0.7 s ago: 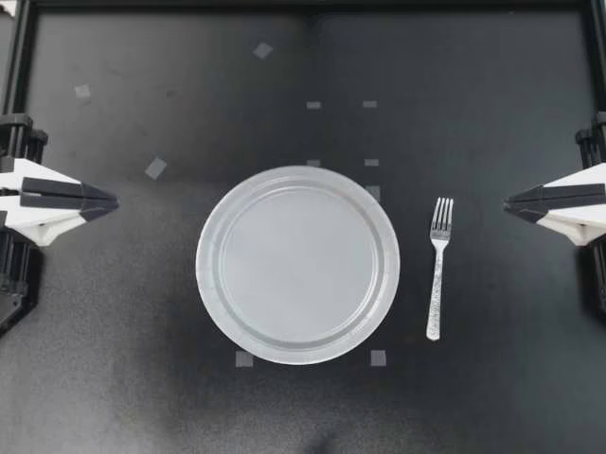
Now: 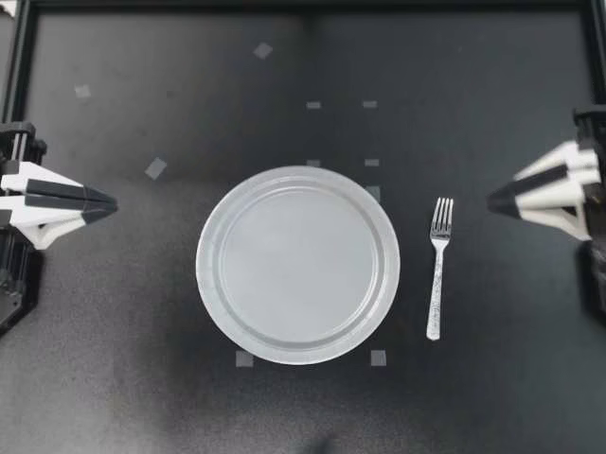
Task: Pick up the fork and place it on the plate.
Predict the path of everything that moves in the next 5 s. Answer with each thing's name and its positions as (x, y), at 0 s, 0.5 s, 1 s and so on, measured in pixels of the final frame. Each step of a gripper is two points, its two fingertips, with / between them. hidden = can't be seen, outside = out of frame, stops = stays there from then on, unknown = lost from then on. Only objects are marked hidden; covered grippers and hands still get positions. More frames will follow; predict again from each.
silver fork: (438, 267) (438, 267) (438, 267) (438, 267) (438, 267) (422, 248) (401, 224) (380, 201) (321, 119) (274, 119) (247, 135)
robot's left gripper: (110, 204)/(110, 205) (112, 194)/(110, 215) (114, 193)/(114, 214) (115, 200)/(115, 221) (115, 202)/(115, 223) (116, 207)/(115, 227) (110, 212)/(110, 232) (104, 211)/(103, 231) (114, 145)/(108, 208) (207, 156)/(203, 225) (217, 167)/(213, 236)
robot's right gripper: (496, 202)/(497, 191) (480, 207)/(514, 208) (434, 260)/(477, 255) (410, 259)/(454, 257) (424, 265)/(466, 262) (426, 267)/(463, 264) (421, 266)/(448, 264) (396, 224)/(401, 223) (308, 91)/(309, 83) (260, 138)/(259, 129) (251, 133)/(250, 125)

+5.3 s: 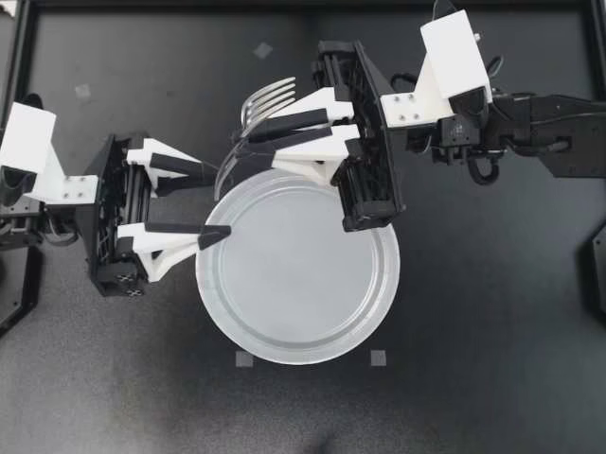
silver fork: (244, 135) (243, 133) (229, 127) (202, 188) (181, 253) (182, 261) (184, 264) (188, 262) (192, 260) (197, 259) (198, 258)
robot's left gripper: (225, 173)/(223, 240) (224, 200)/(223, 209) (217, 199)/(216, 207) (131, 233)/(130, 241) (101, 278)/(102, 285) (112, 286)/(114, 291) (116, 286)/(117, 292) (121, 289)/(123, 295) (125, 292)/(128, 297) (130, 290)/(133, 296) (130, 289)/(134, 298)
robot's right gripper: (248, 138)/(247, 130) (247, 140)/(245, 132) (251, 176)/(241, 115) (303, 200)/(296, 125) (355, 195)/(359, 131) (350, 200)/(355, 138) (348, 201)/(354, 140) stops

